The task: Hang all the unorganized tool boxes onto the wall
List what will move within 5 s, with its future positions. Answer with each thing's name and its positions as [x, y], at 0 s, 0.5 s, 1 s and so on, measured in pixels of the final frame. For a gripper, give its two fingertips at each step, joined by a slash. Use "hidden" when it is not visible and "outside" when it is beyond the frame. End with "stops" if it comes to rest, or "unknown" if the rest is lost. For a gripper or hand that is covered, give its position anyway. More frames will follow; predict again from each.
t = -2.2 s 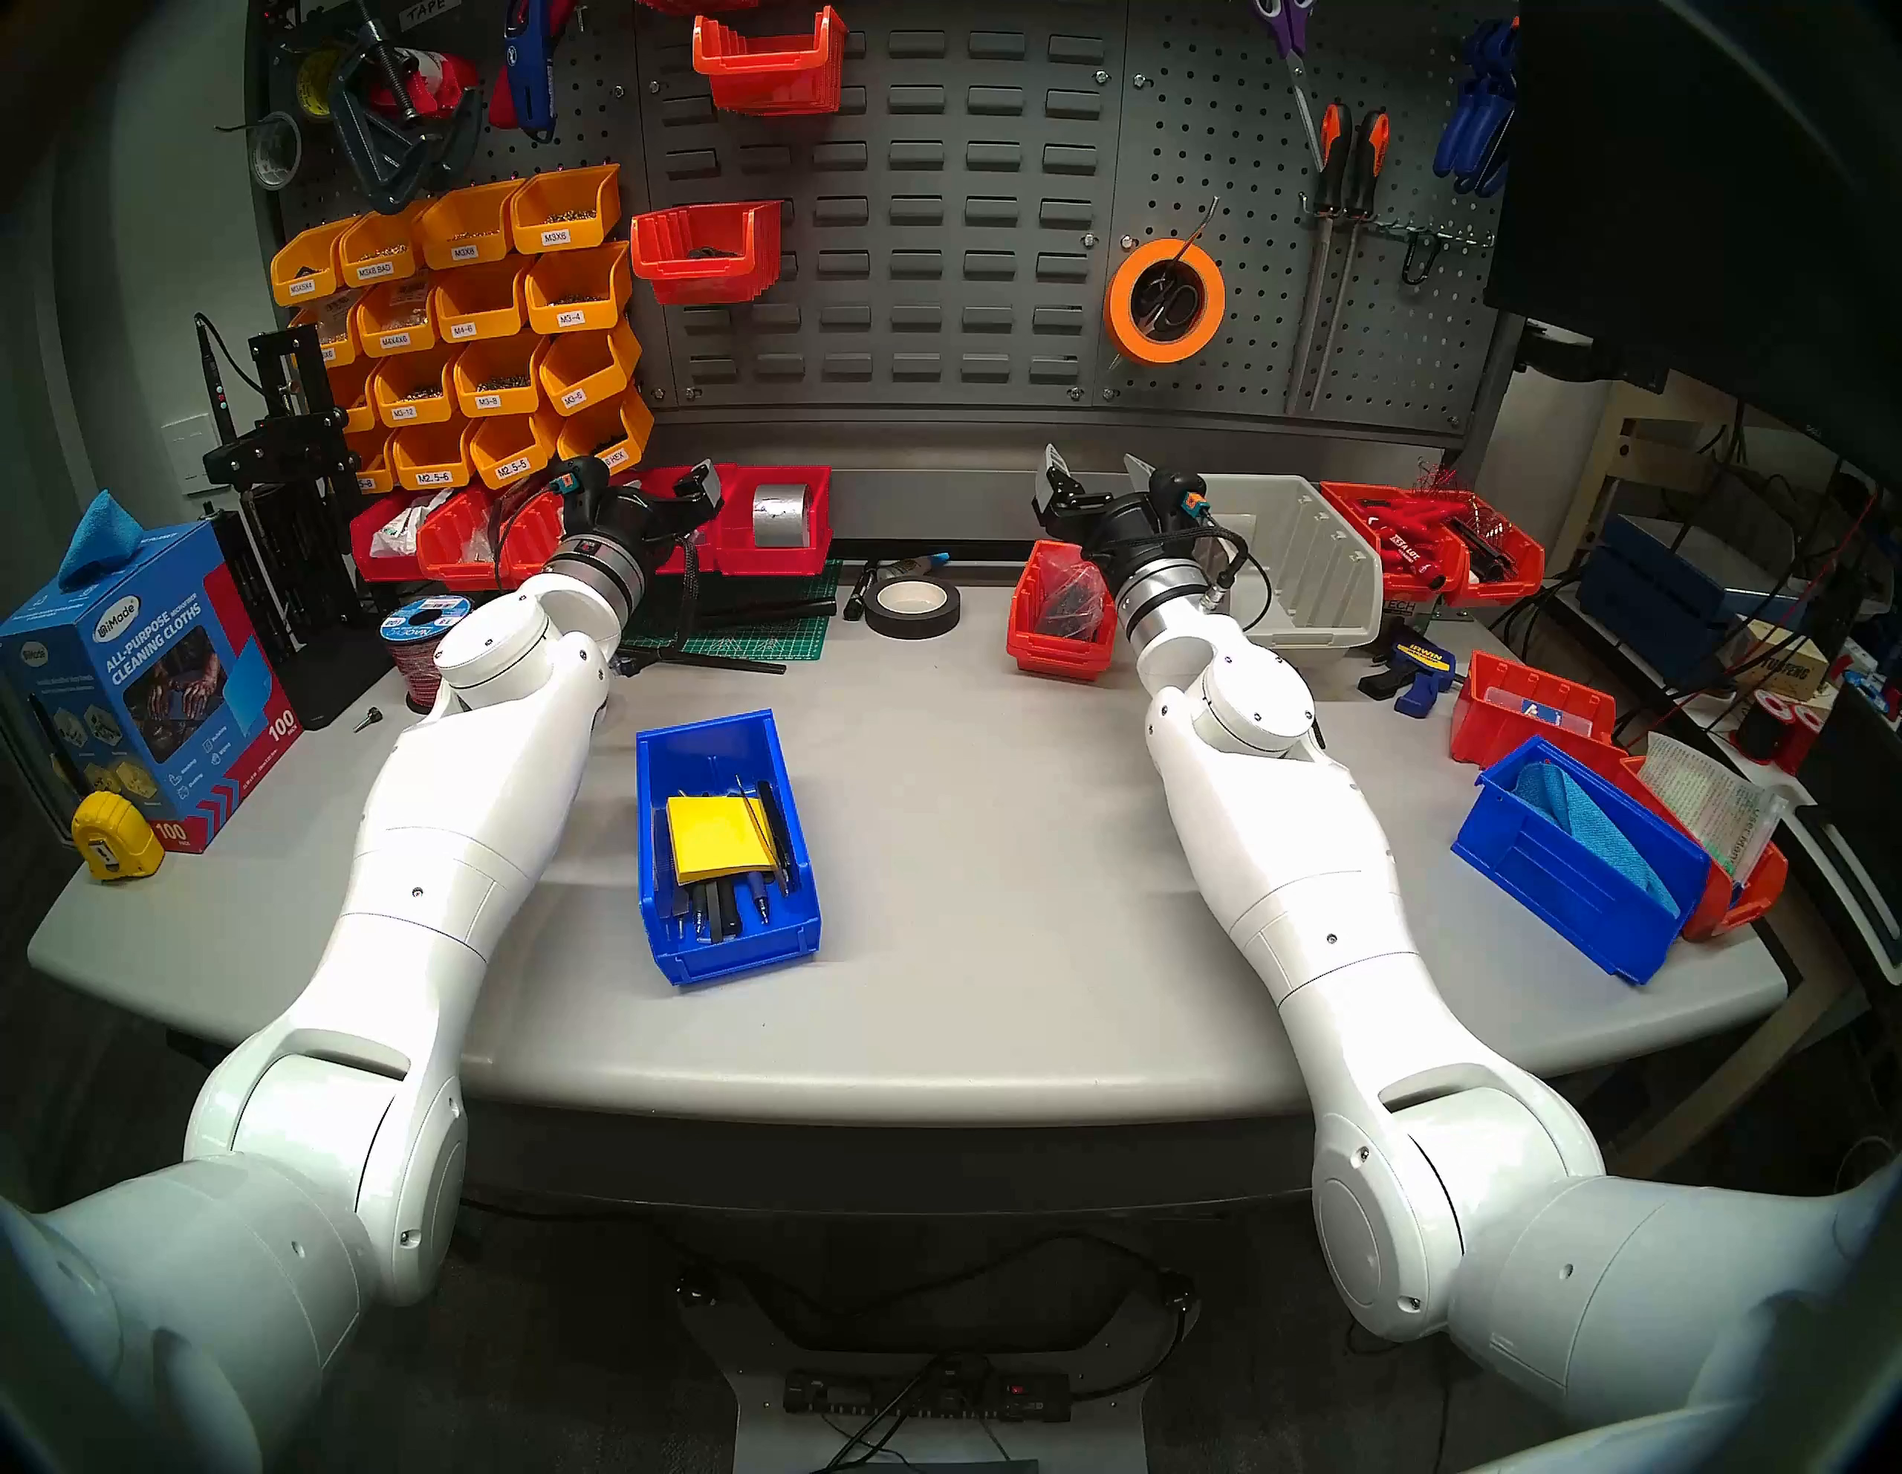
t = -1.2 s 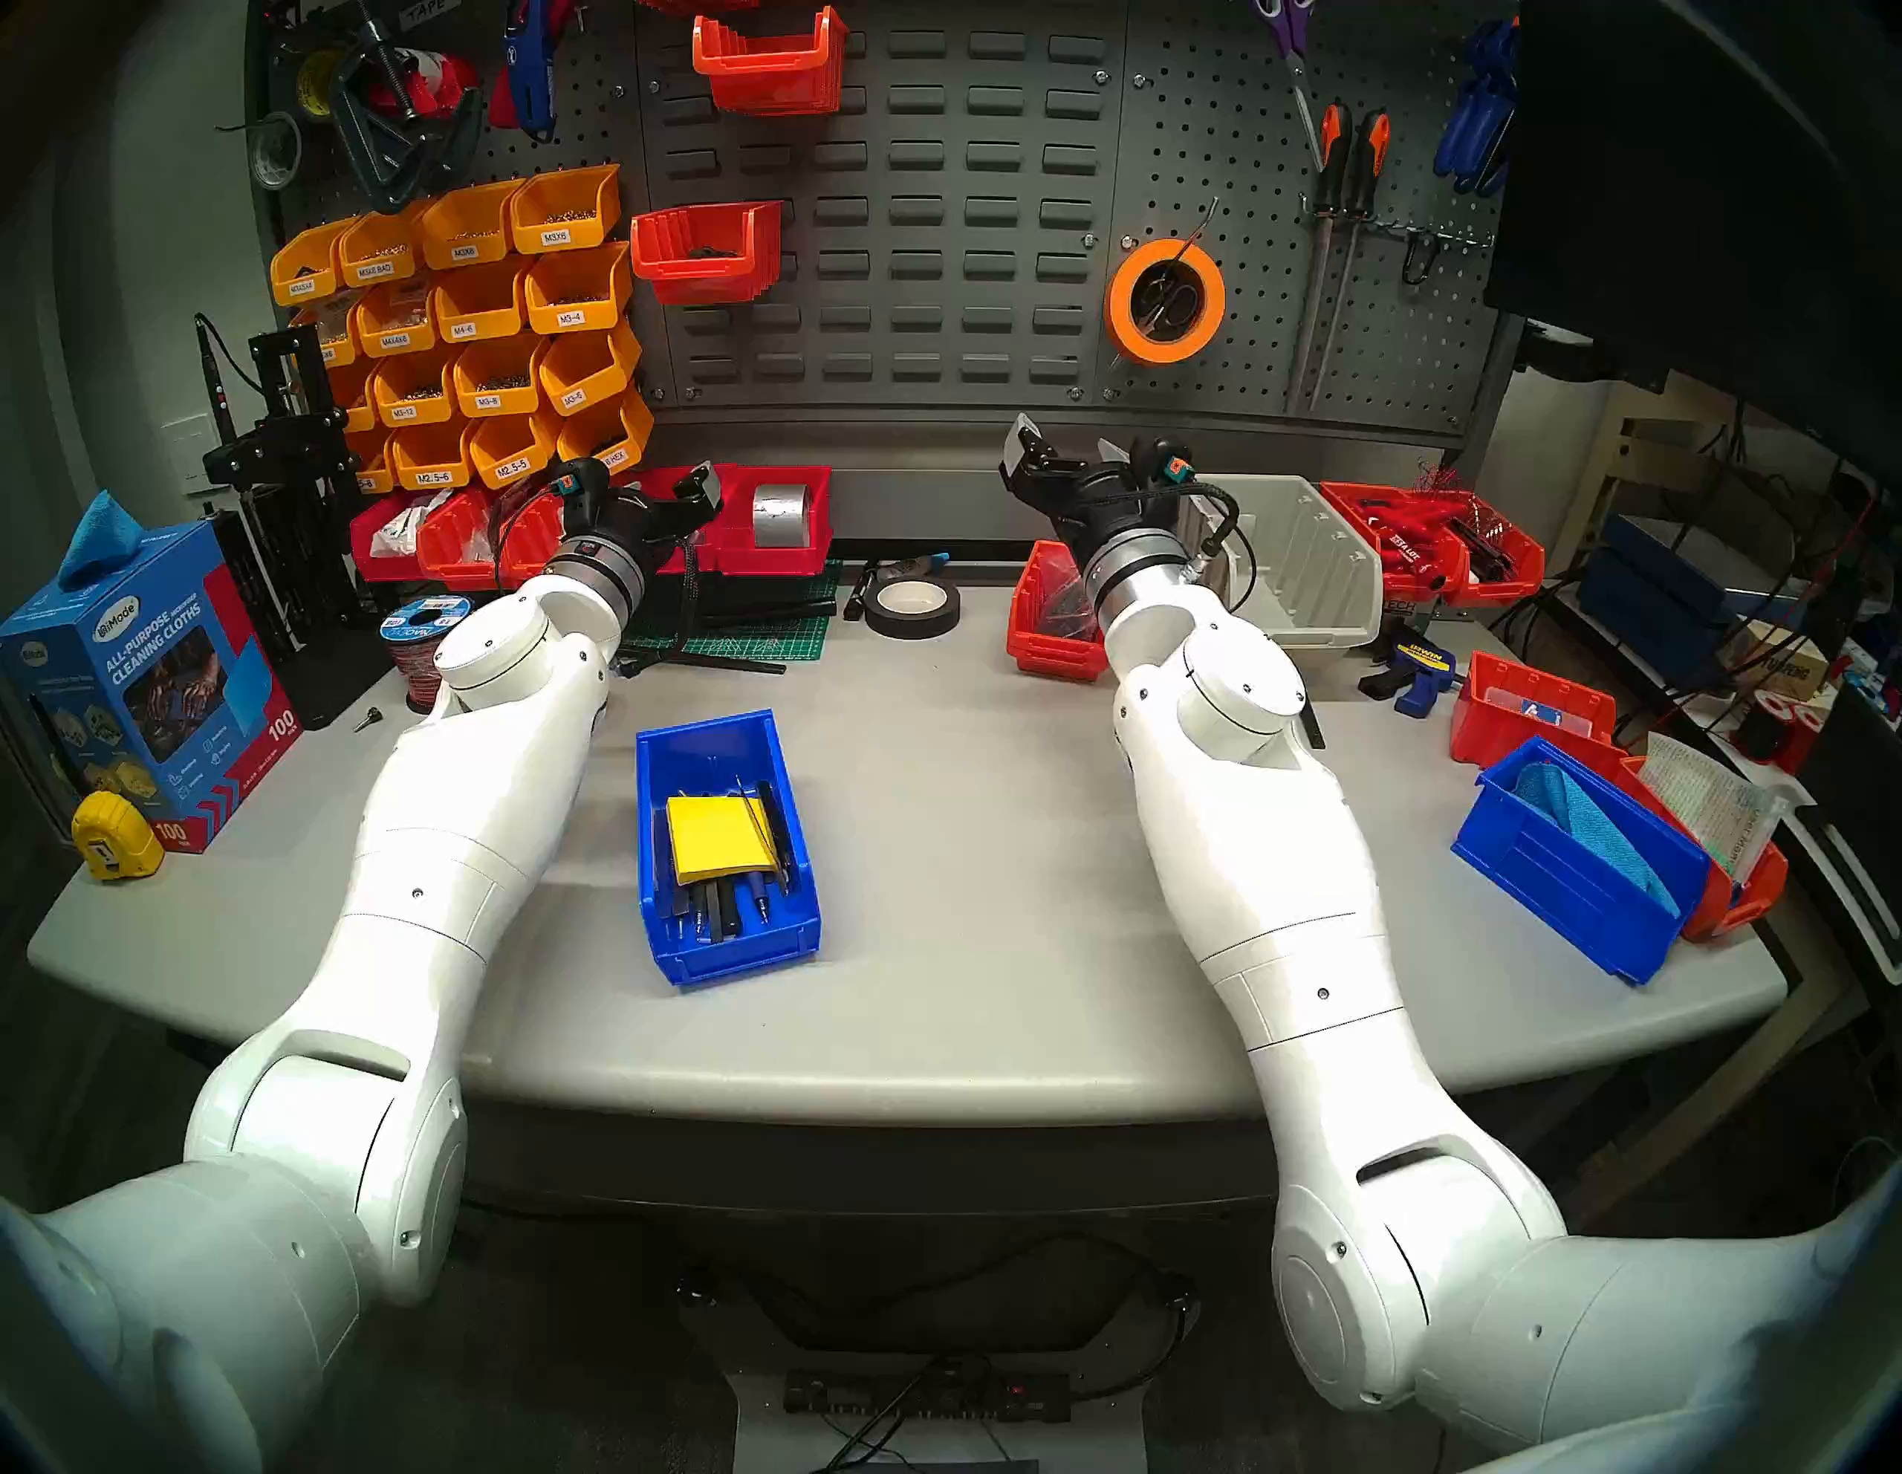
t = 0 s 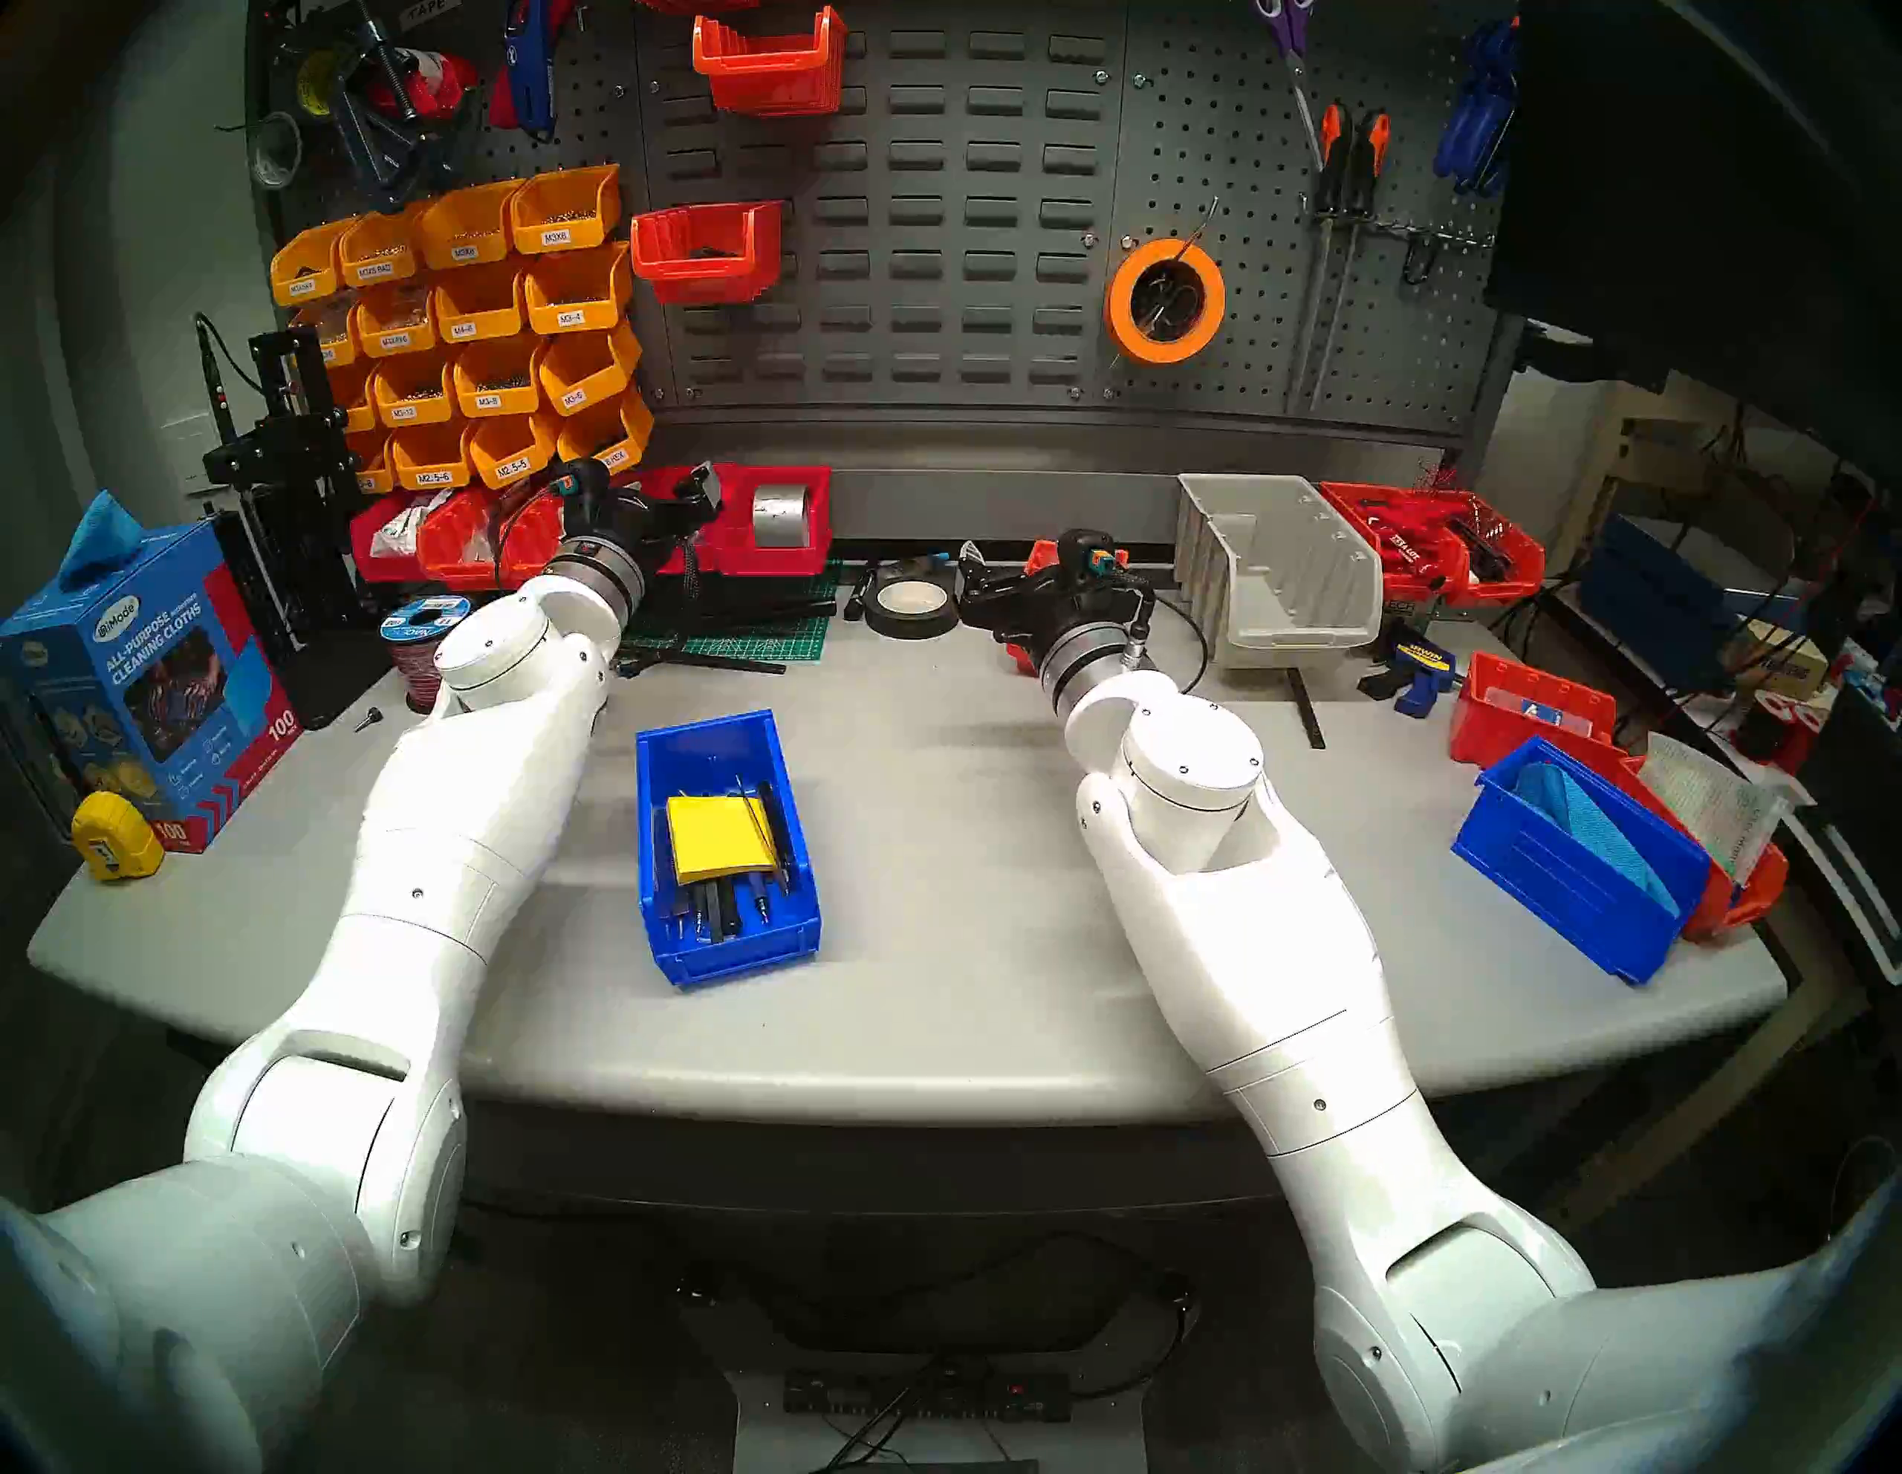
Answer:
red bin with plastic bag: [1064, 609] [1070, 606] [1070, 606] [1070, 606] [1070, 606] [1070, 606] [1065, 604] [1042, 592] [1019, 579] stops
robot's right gripper: [1070, 564]/[985, 563] [1056, 566]/[973, 558] [1035, 553]/[958, 528] [1046, 553]/[967, 523] [1046, 617]/[968, 591] [1030, 606]/[952, 582] [1045, 605]/[969, 583] [1017, 579]/[1014, 578] [993, 538]/[990, 538] [1034, 569]/[950, 565] [1041, 568]/[957, 562]

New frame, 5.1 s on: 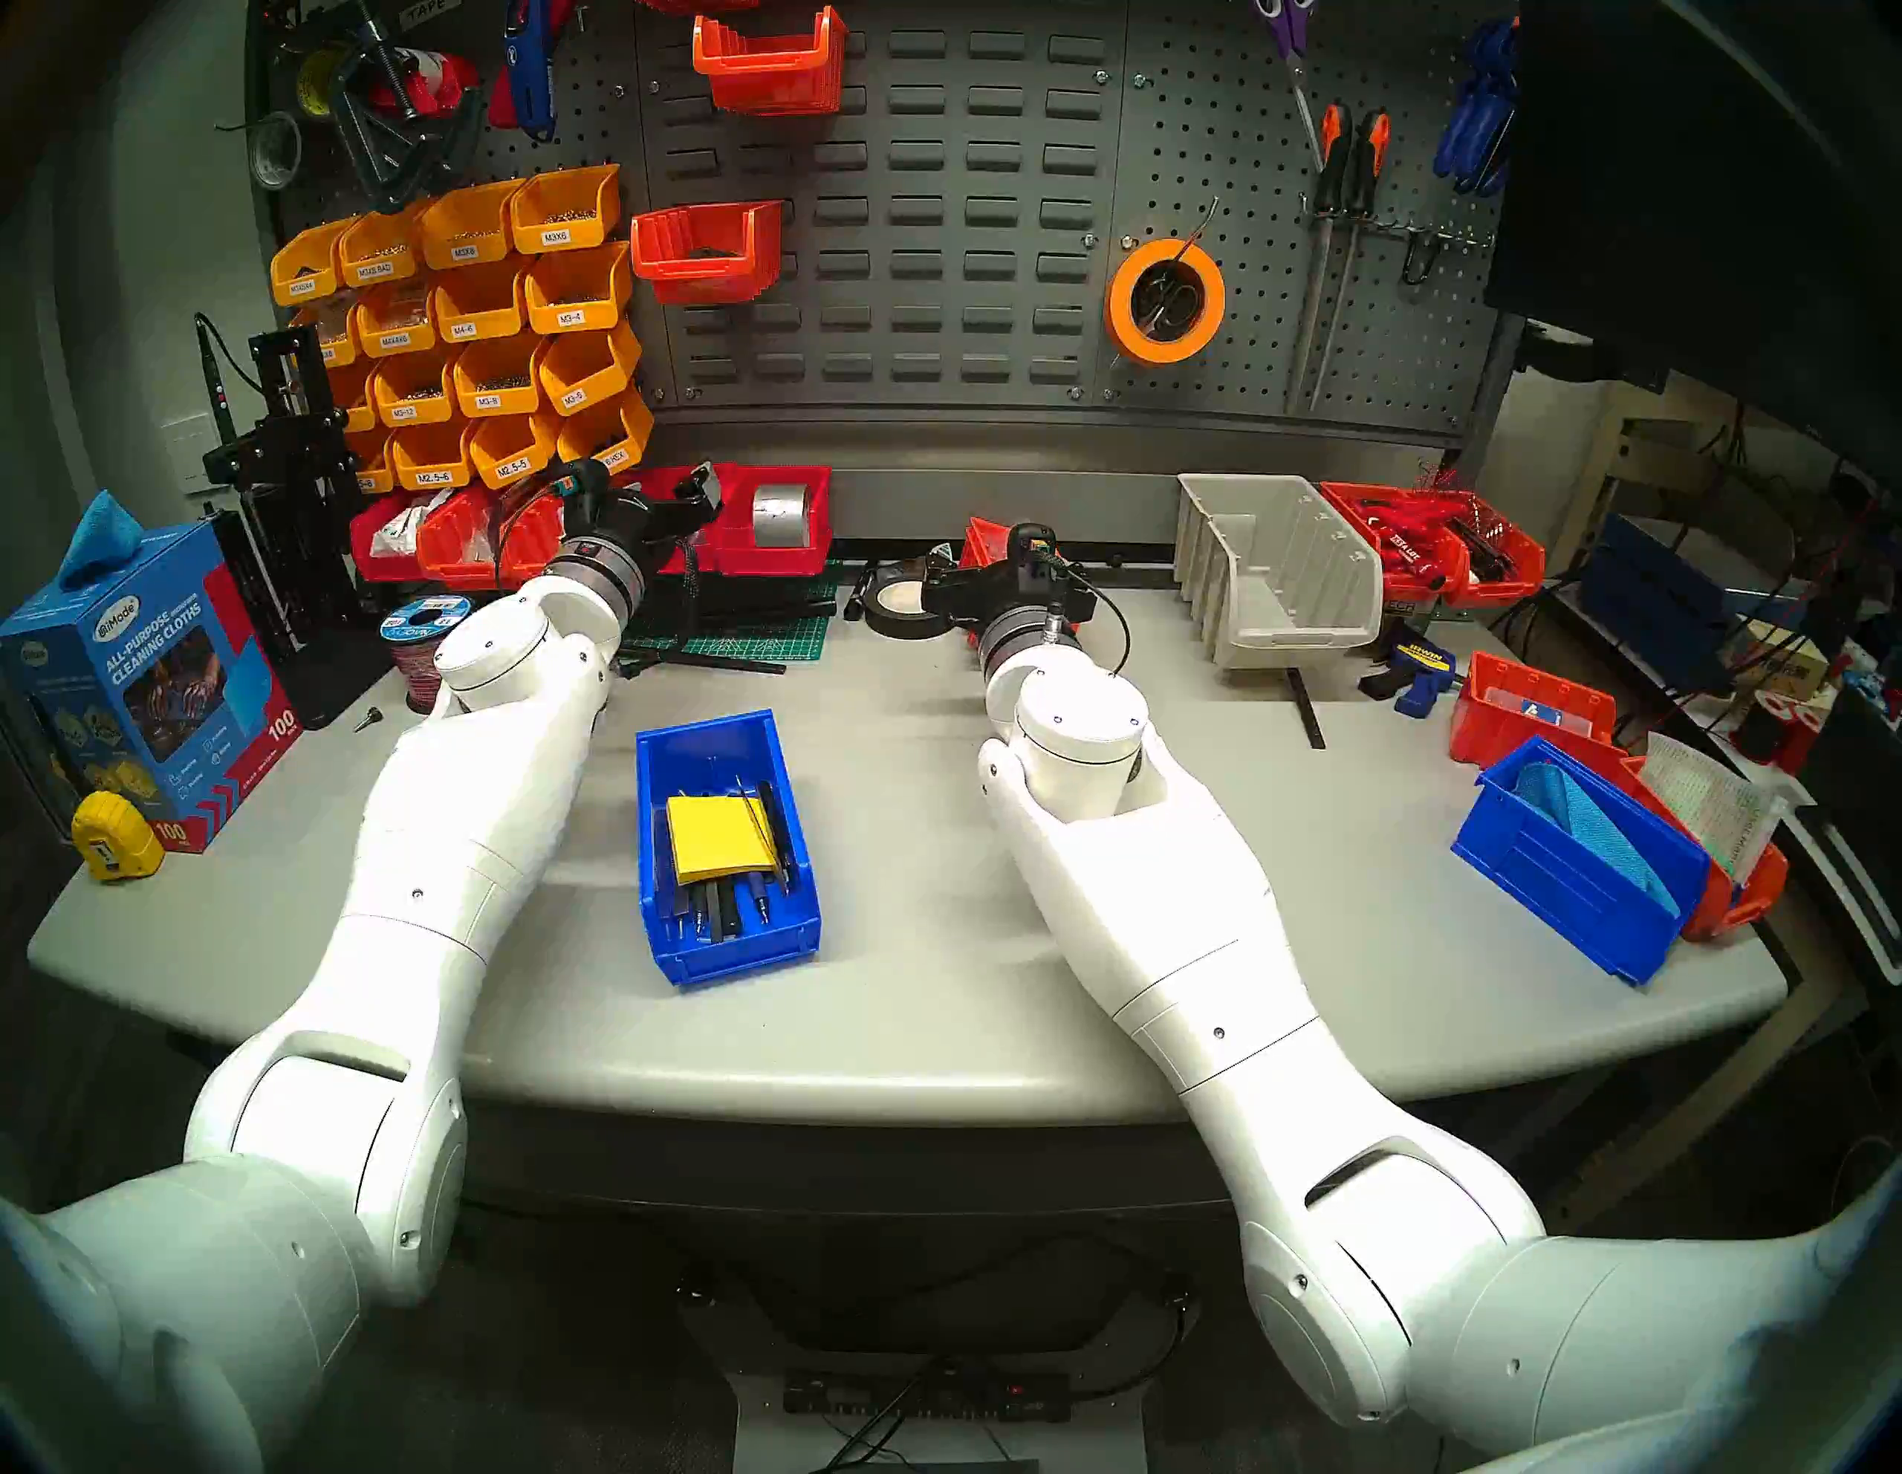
red bin with plastic bag: [1019, 583] [1019, 583] [1019, 583] [1019, 583] [990, 571] [990, 550] [1027, 537] [1064, 525] [1086, 511] [1097, 502] [1105, 501]
robot's right gripper: [1039, 568]/[955, 560] [1019, 574]/[938, 565] [1011, 582]/[933, 574] [1016, 585]/[943, 572] [963, 572]/[953, 570] [963, 555]/[954, 556] [1011, 543]/[1002, 544] [1040, 531]/[1031, 531] [1060, 521]/[1051, 521] [1070, 505]/[1060, 506] [1071, 507]/[1062, 508]

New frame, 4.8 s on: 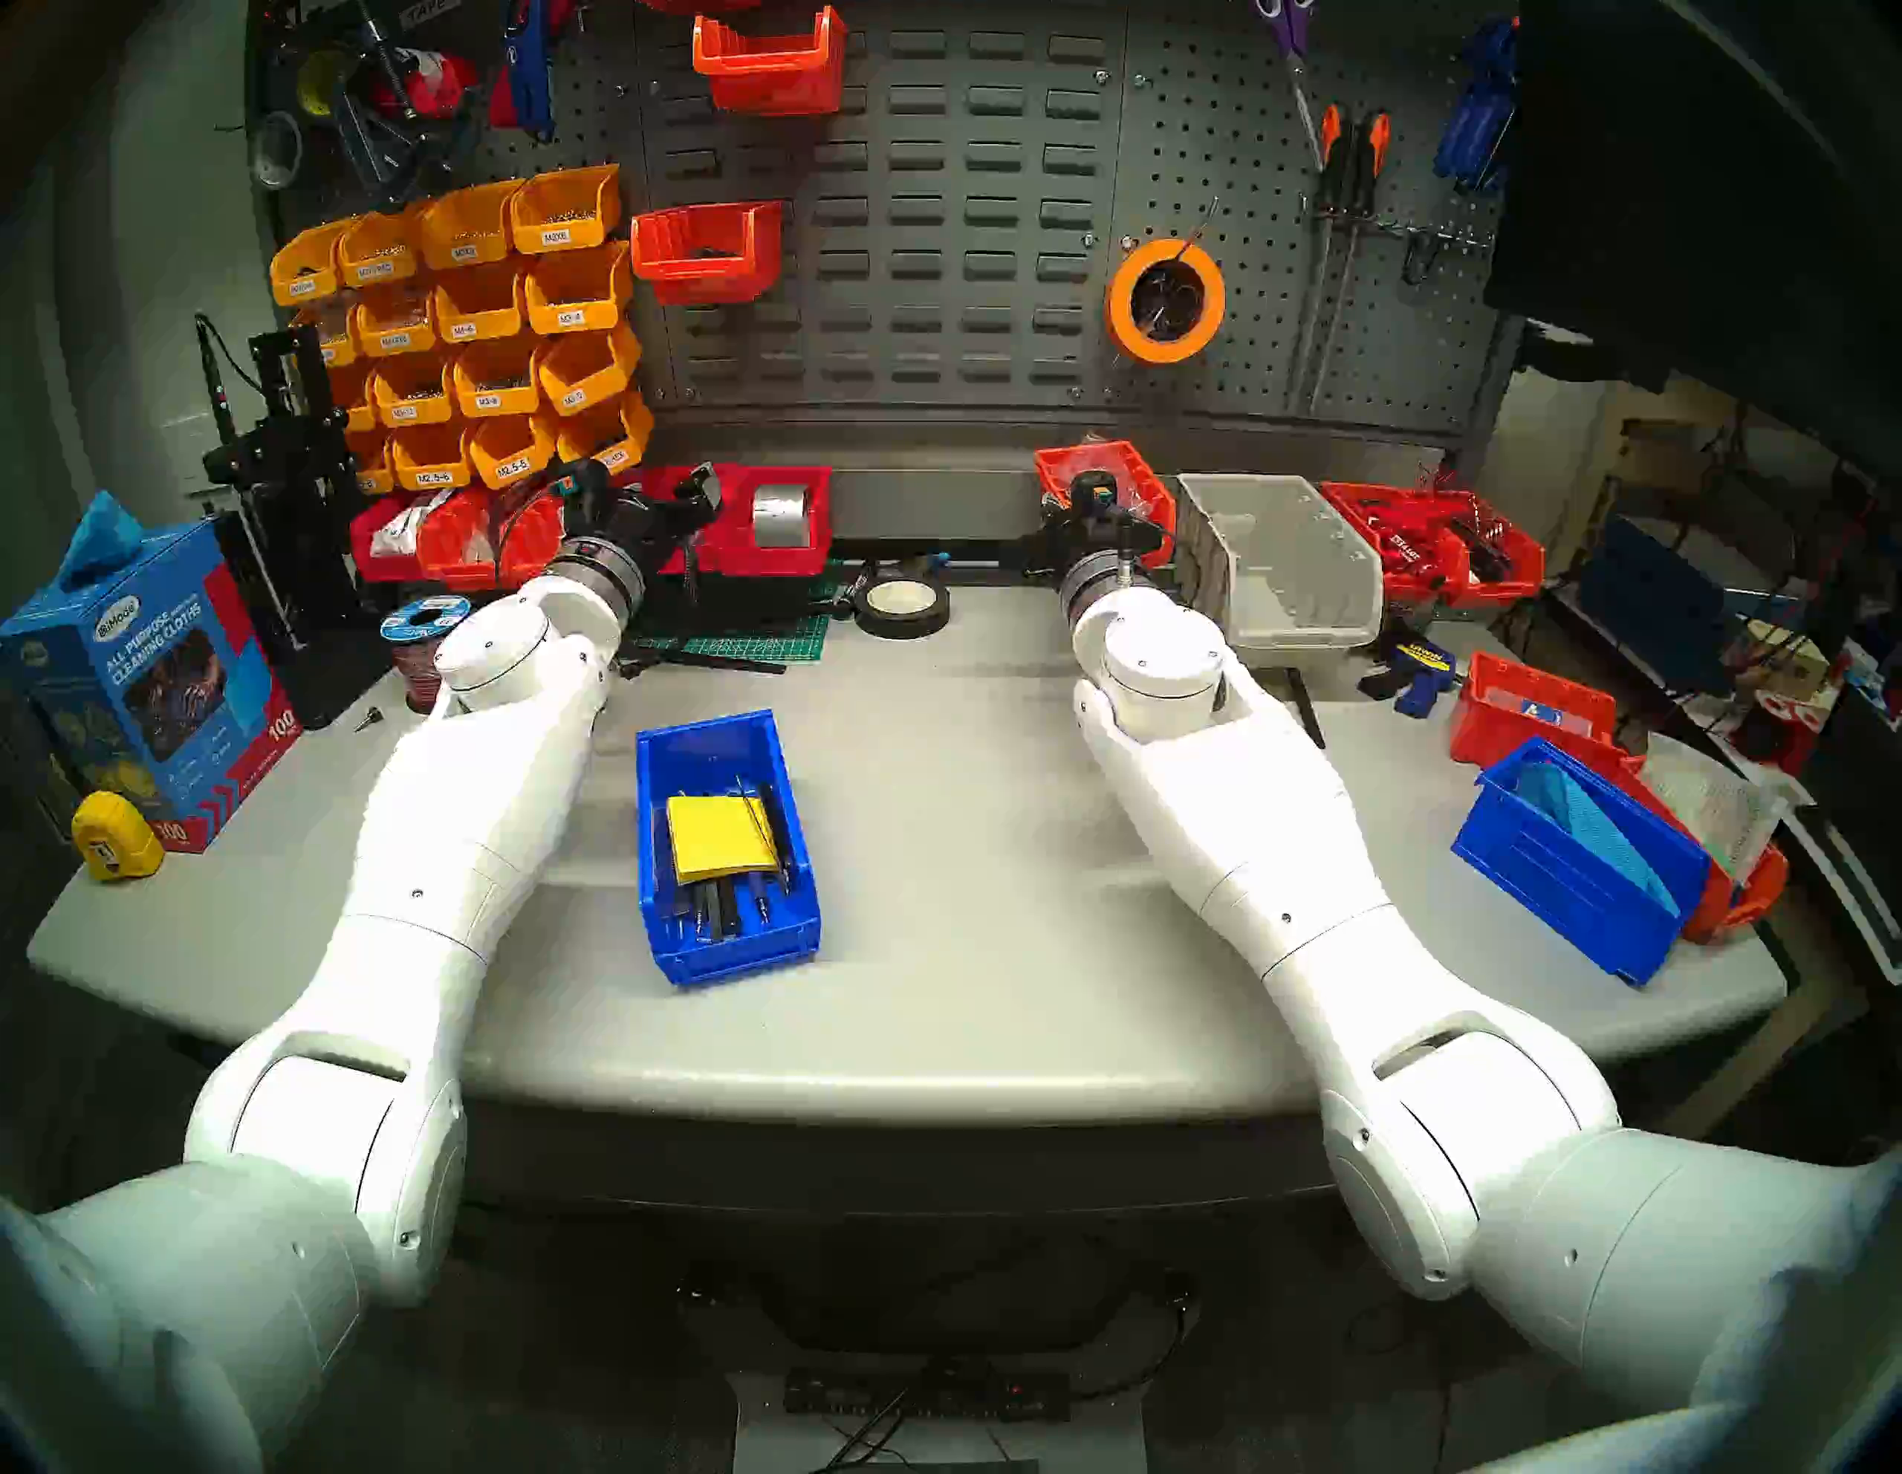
robot's right gripper: [1071, 507]/[1062, 508] [1069, 503]/[1059, 505] [1078, 487]/[1067, 488] [1101, 452]/[1089, 452] [1095, 455]/[1082, 456] [1090, 450]/[1077, 452] [1088, 454]/[1076, 454] [1079, 454]/[1067, 453] [1075, 461]/[1064, 459] [1081, 494]/[1069, 493] [1081, 495]/[1070, 493]

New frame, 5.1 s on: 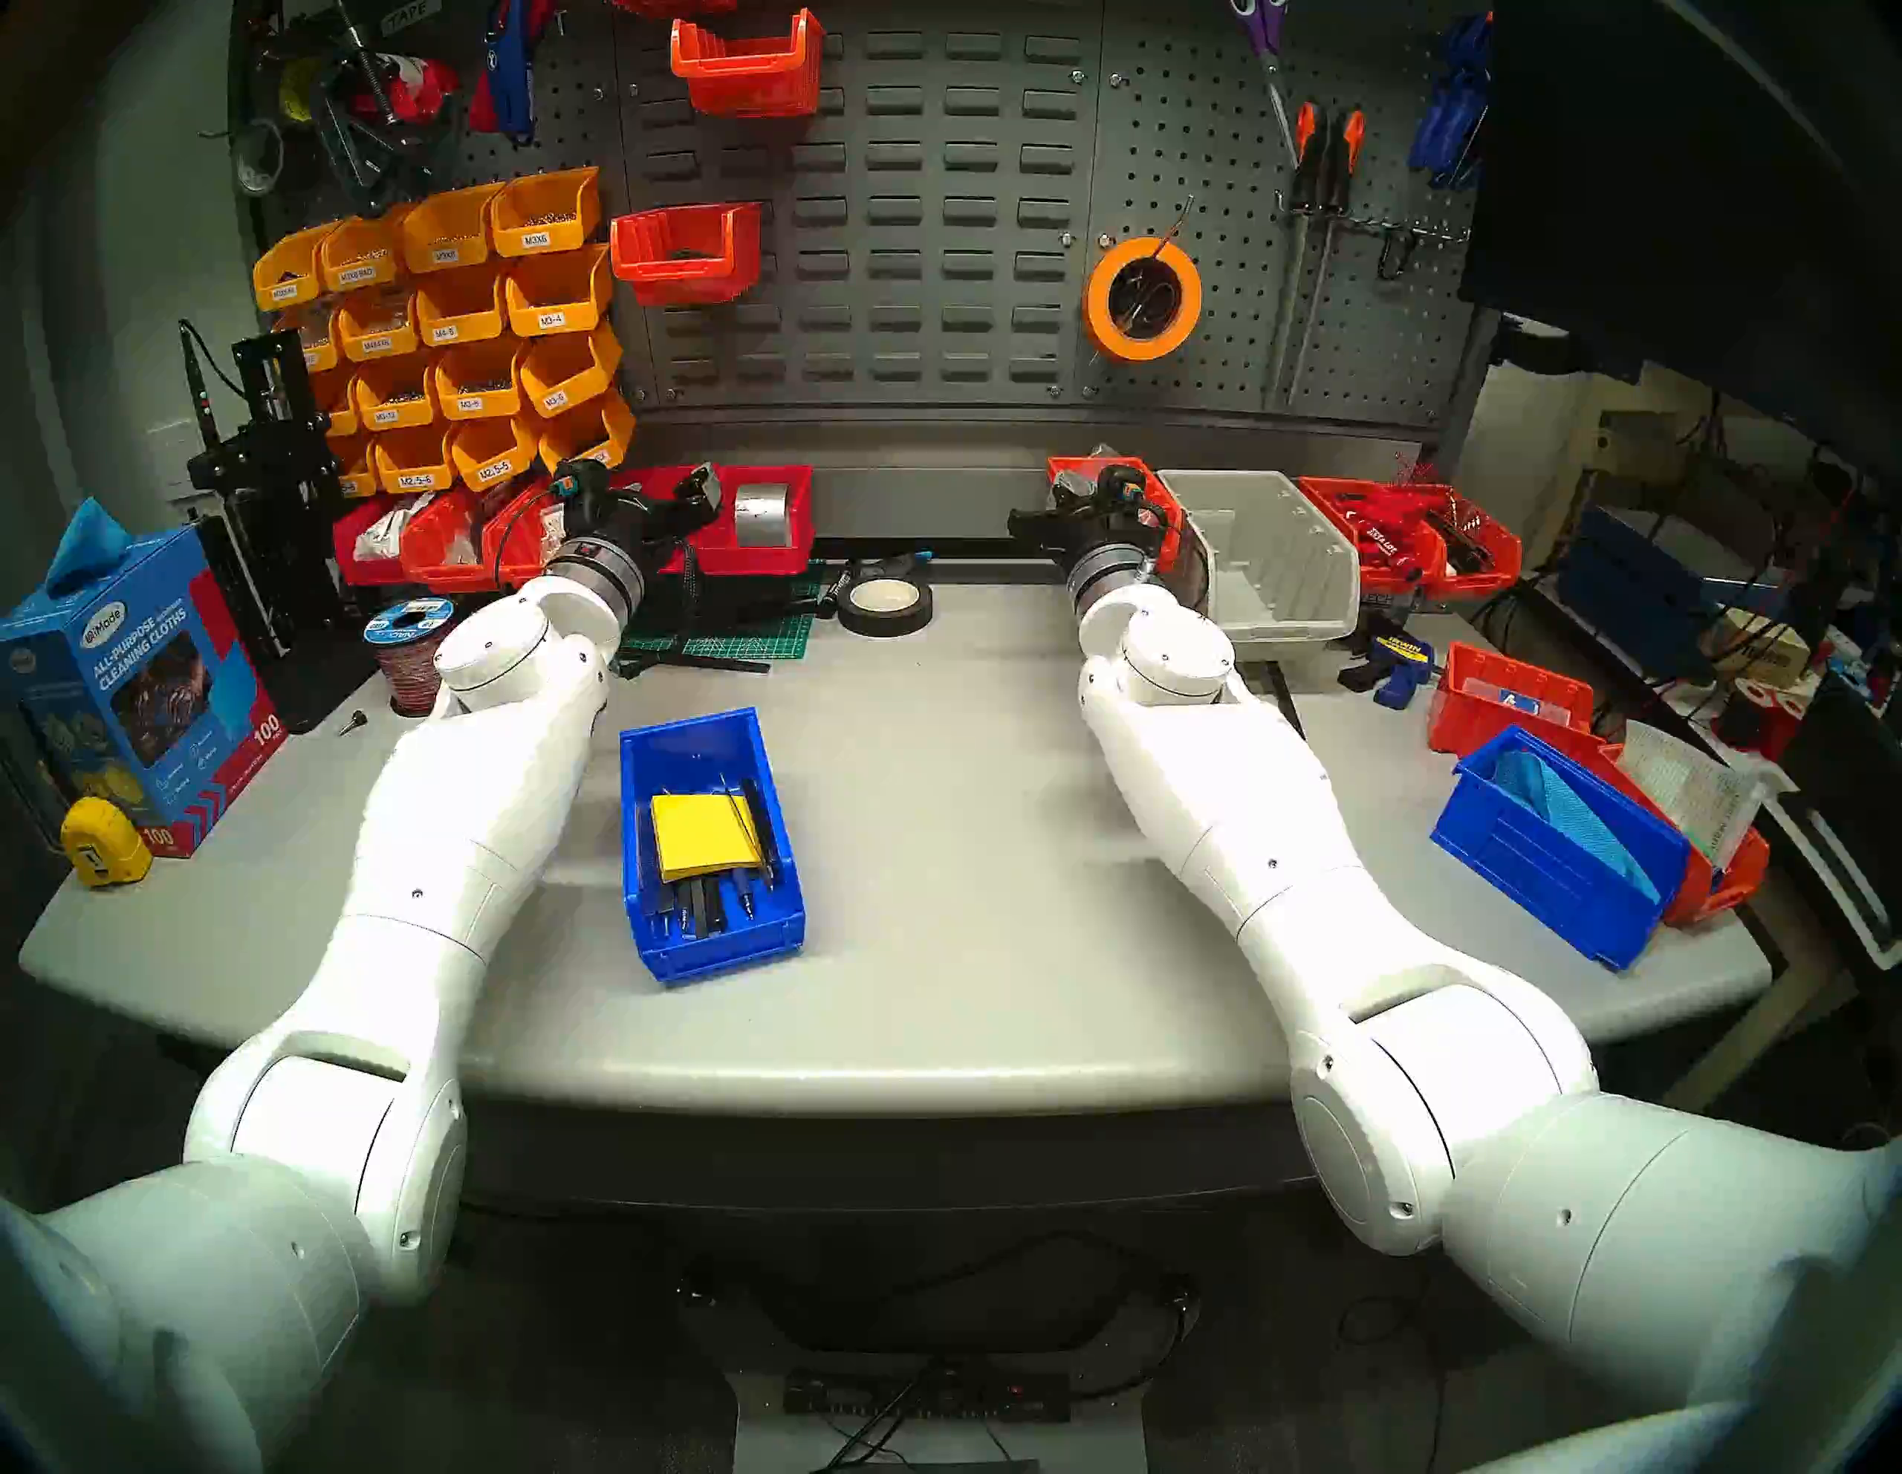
robot's left gripper: [622, 495]/[693, 475] [622, 495]/[693, 475] [622, 495]/[693, 475] [623, 495]/[693, 476] [623, 495]/[693, 476] [622, 495]/[693, 476] [622, 495]/[693, 476] [623, 495]/[693, 476] [622, 495]/[693, 476] [622, 495]/[693, 476] [689, 485]/[764, 475]
robot's right gripper: [1080, 495]/[1069, 493] [1082, 495]/[1068, 493] [1081, 495]/[1068, 493] [1077, 494]/[1066, 493] [1103, 499]/[1033, 494] [1113, 505]/[1039, 503] [1106, 513]/[1030, 516] [1114, 514]/[1033, 525] [1126, 508]/[1039, 523] [1144, 529]/[1055, 545] [1147, 529]/[1058, 545]

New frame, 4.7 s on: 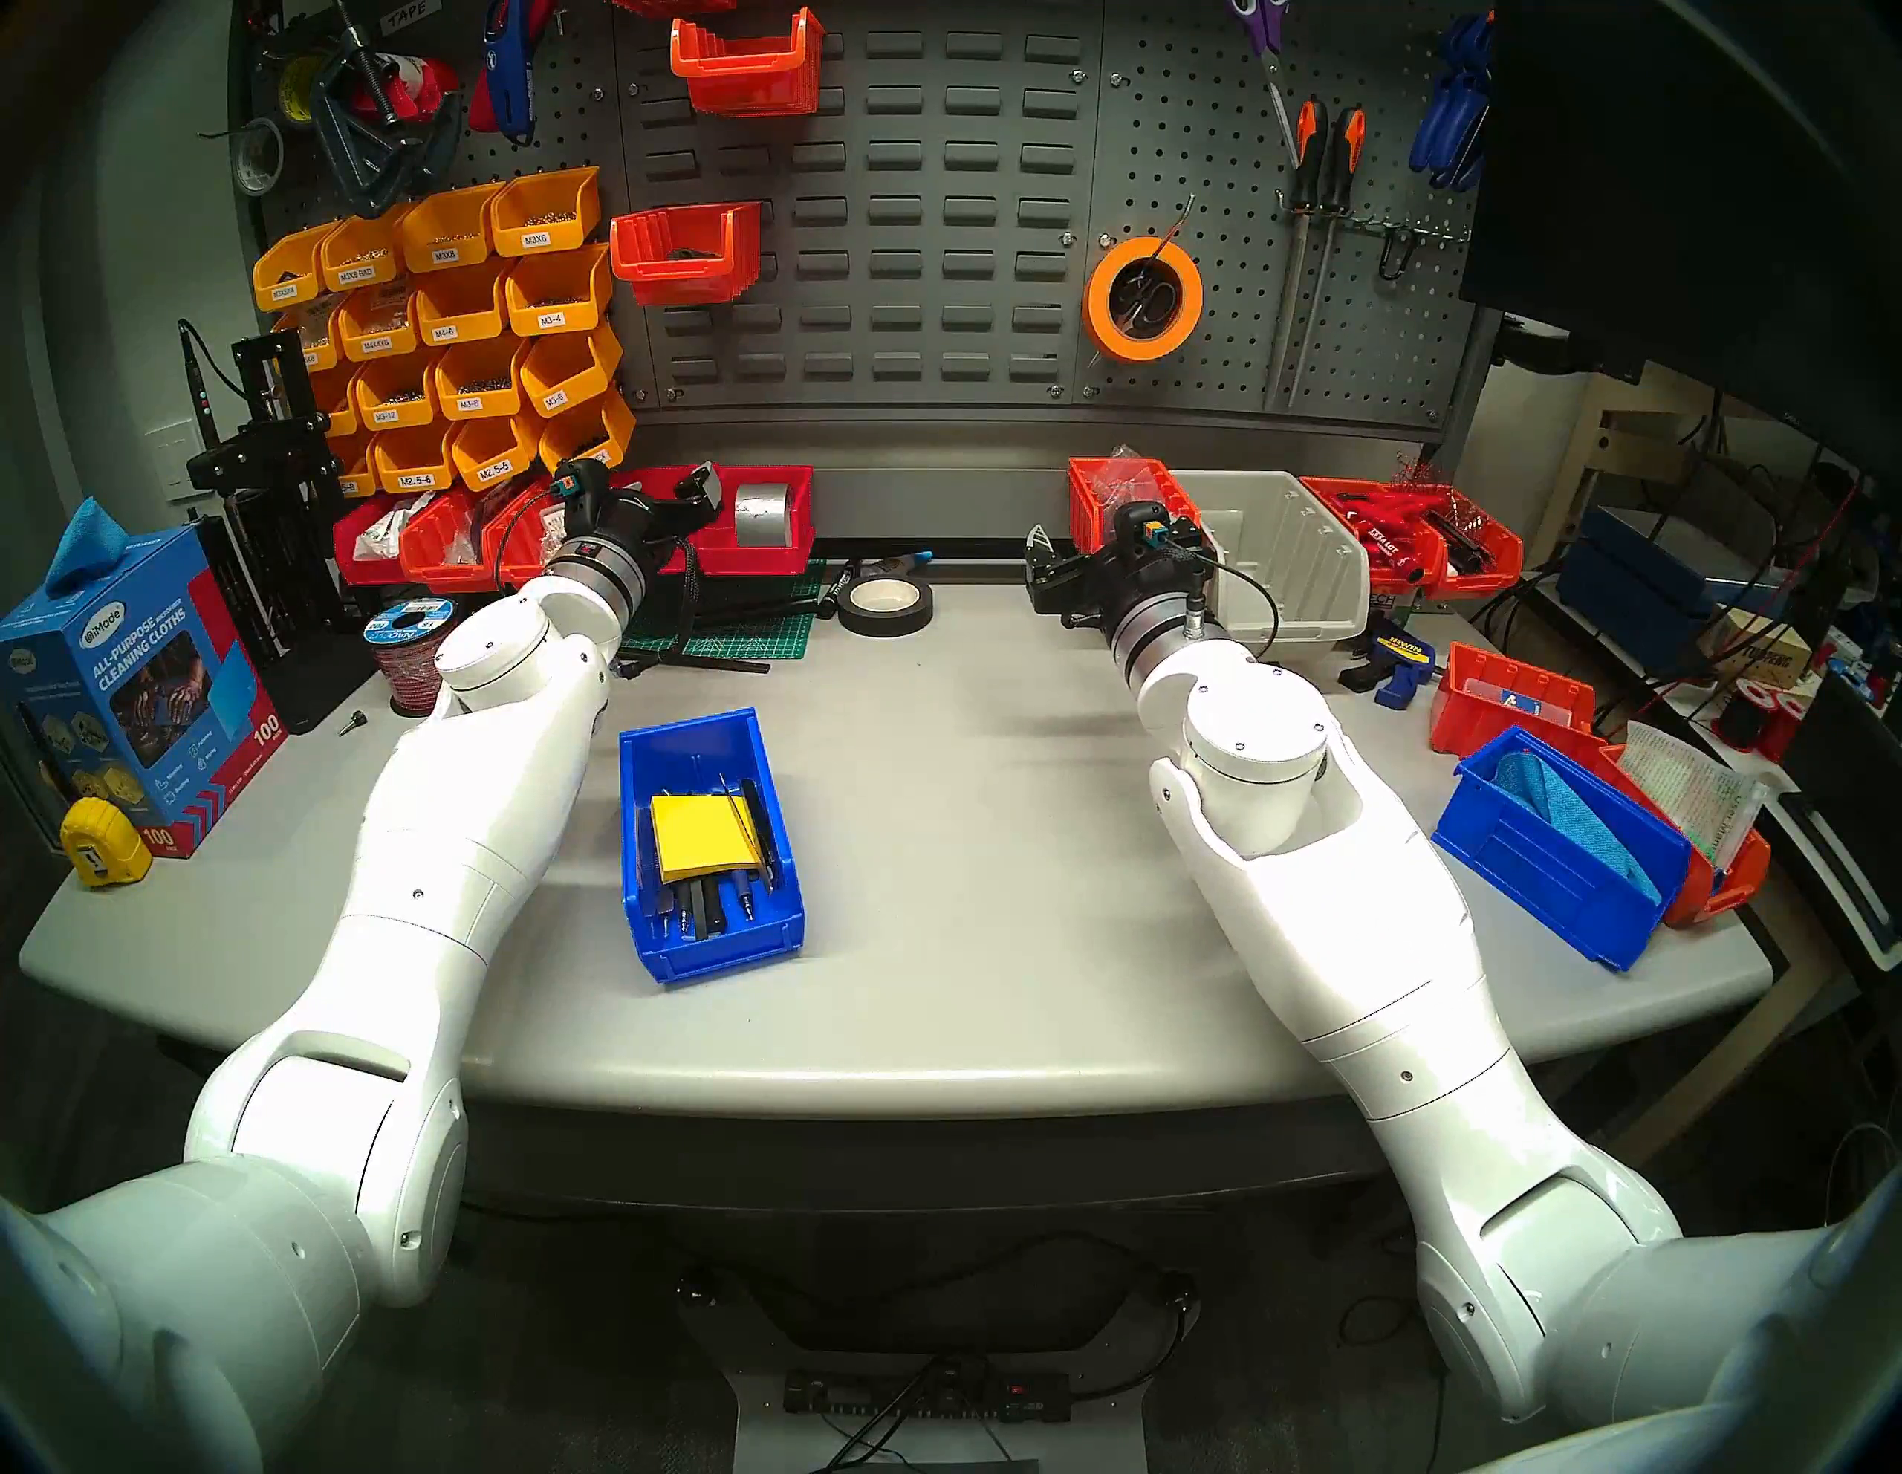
robot's left gripper: [627, 492]/[698, 474] [753, 466]/[831, 459] [820, 429]/[904, 421] [840, 387]/[926, 367] [759, 416]/[849, 407] [654, 436]/[748, 436] [627, 409]/[720, 403] [636, 492]/[726, 491] stops

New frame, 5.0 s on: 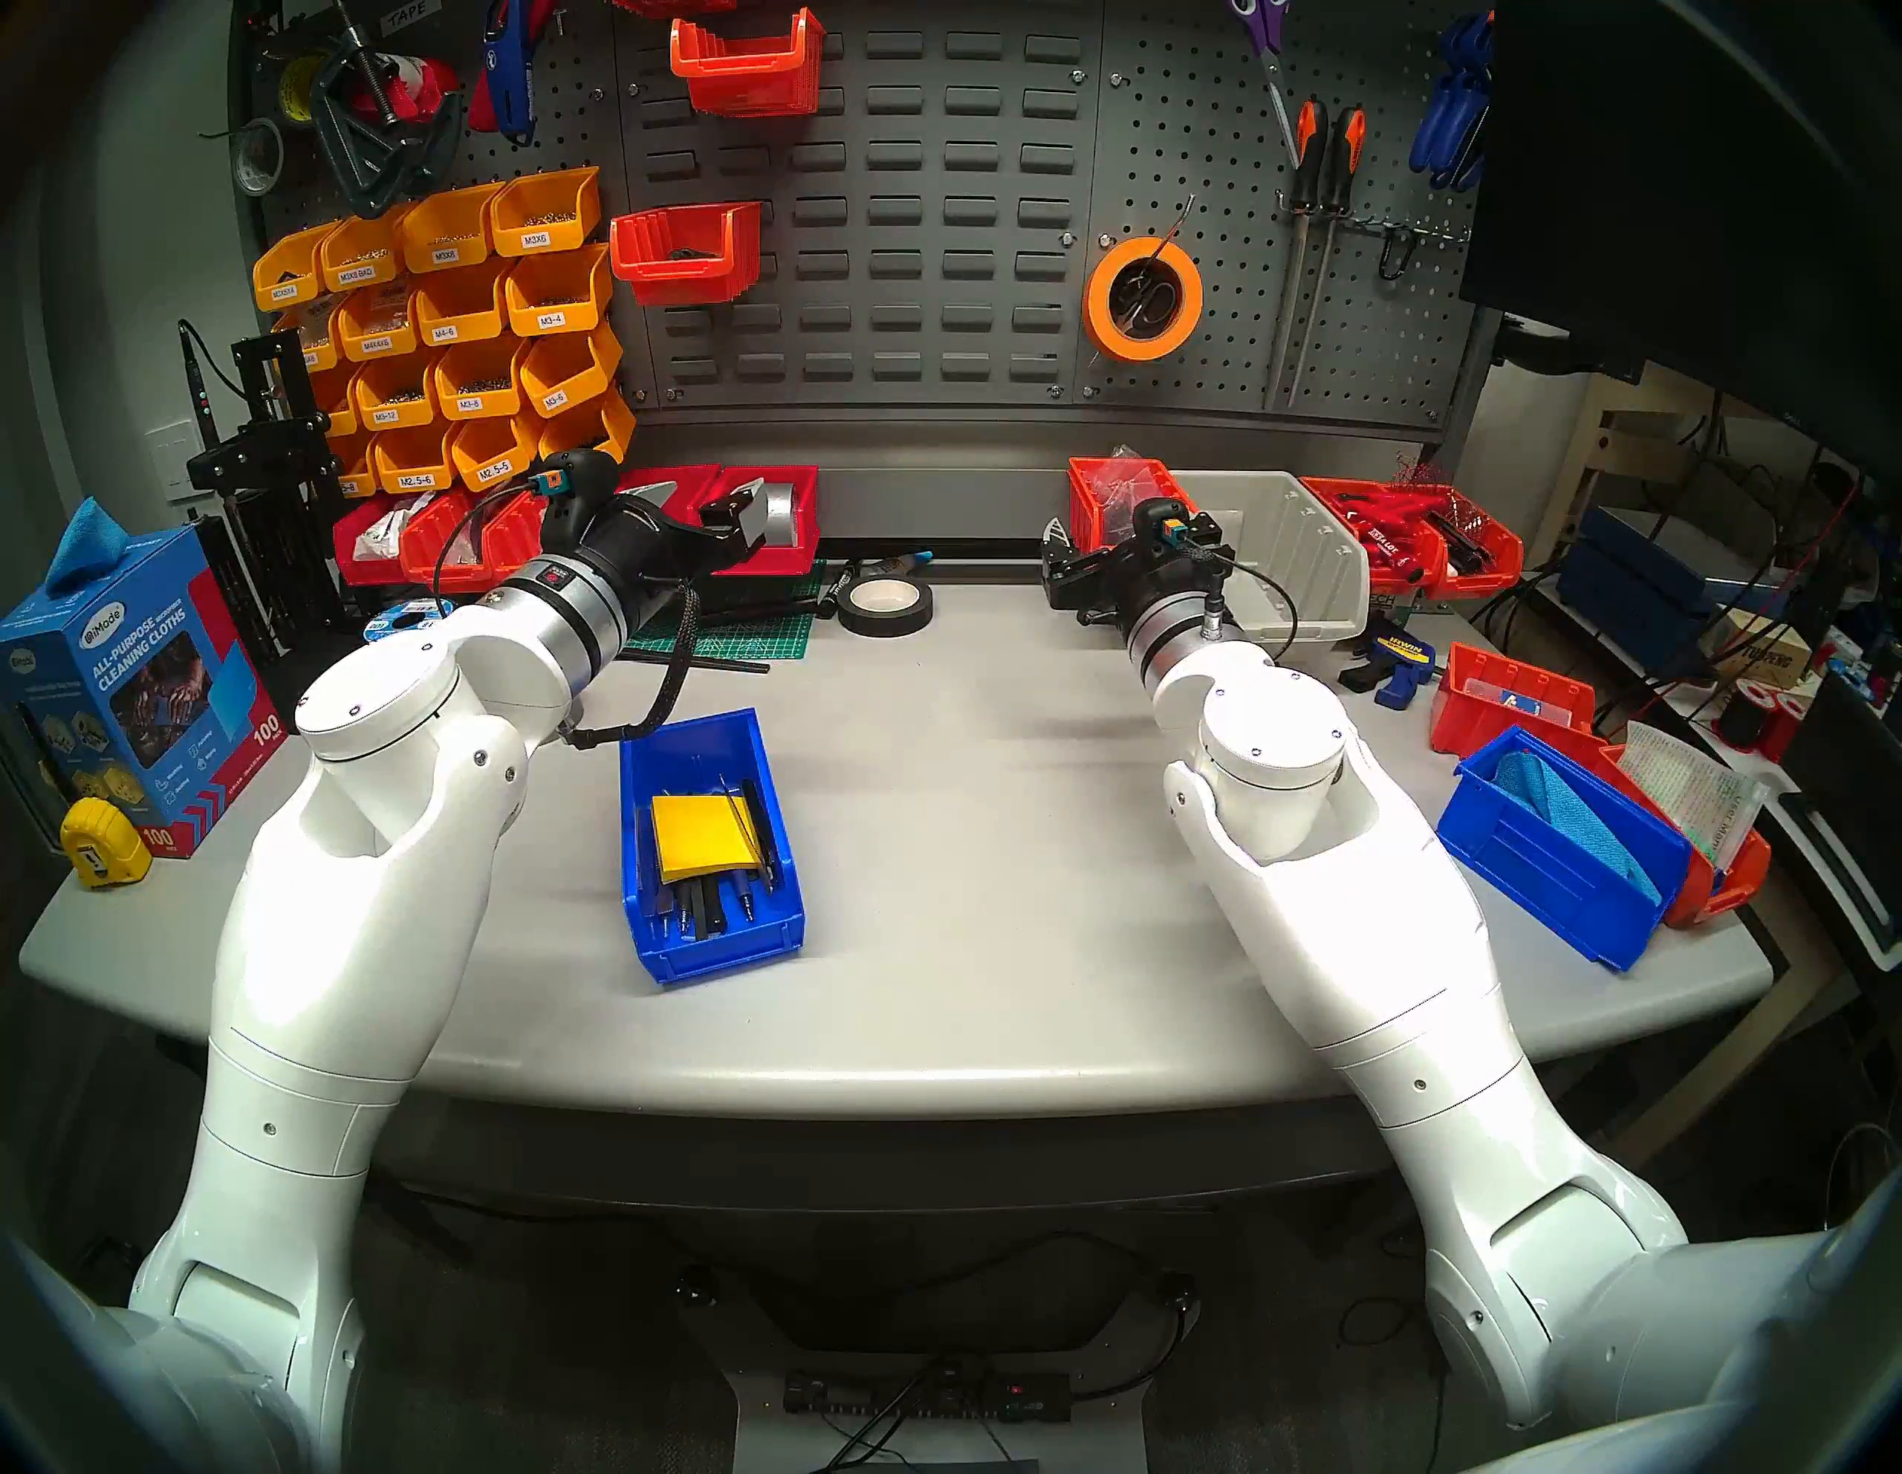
robot's left gripper: [647, 497]/[736, 496] [588, 548]/[682, 558] [520, 633]/[618, 645] [462, 722]/[565, 734] [441, 816]/[536, 825] [450, 793]/[541, 810] [487, 806]/[574, 830] [536, 808]/[621, 834] [563, 816]/[650, 836] [578, 824]/[666, 841] [586, 855]/[678, 870]

